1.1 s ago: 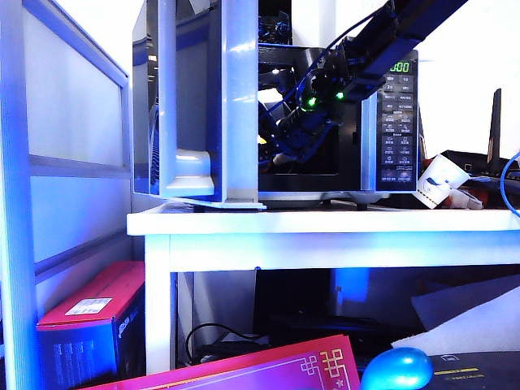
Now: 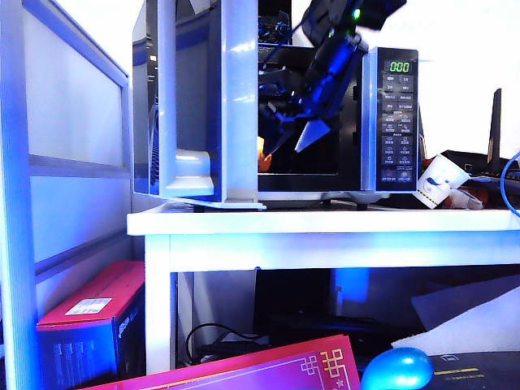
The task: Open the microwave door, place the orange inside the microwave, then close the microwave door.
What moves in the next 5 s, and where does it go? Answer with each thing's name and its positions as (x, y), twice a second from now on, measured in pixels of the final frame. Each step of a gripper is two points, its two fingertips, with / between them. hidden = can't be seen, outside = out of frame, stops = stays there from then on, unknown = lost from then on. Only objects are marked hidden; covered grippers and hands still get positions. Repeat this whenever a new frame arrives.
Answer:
black glass microwave door: (196, 99) (197, 99) (199, 99) (214, 99) (214, 99) (214, 99) (214, 99) (243, 98) (265, 99) (268, 105) (263, 112)
robot's left gripper: (197, 14)/(198, 13) (197, 14)/(198, 13) (198, 13)/(199, 12) outside outside outside (154, 2)/(154, 2) outside (260, 20)/(260, 20) (267, 40)/(267, 40) (273, 41)/(273, 41)
robot's right gripper: (264, 151)/(296, 148) (278, 111)/(311, 112) outside/(335, 2) outside outside outside outside outside outside outside outside

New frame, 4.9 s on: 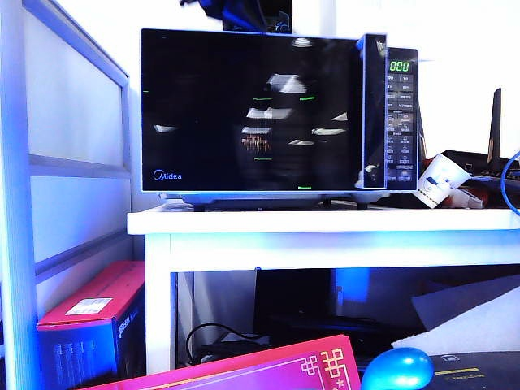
robot's left gripper: (271, 30)/(271, 30) (294, 76)/(294, 76) (291, 65)/(291, 65) (271, 51)/(271, 51) outside outside outside outside (46, 100)/(46, 100) (41, 175)/(41, 175) (41, 173)/(41, 173)

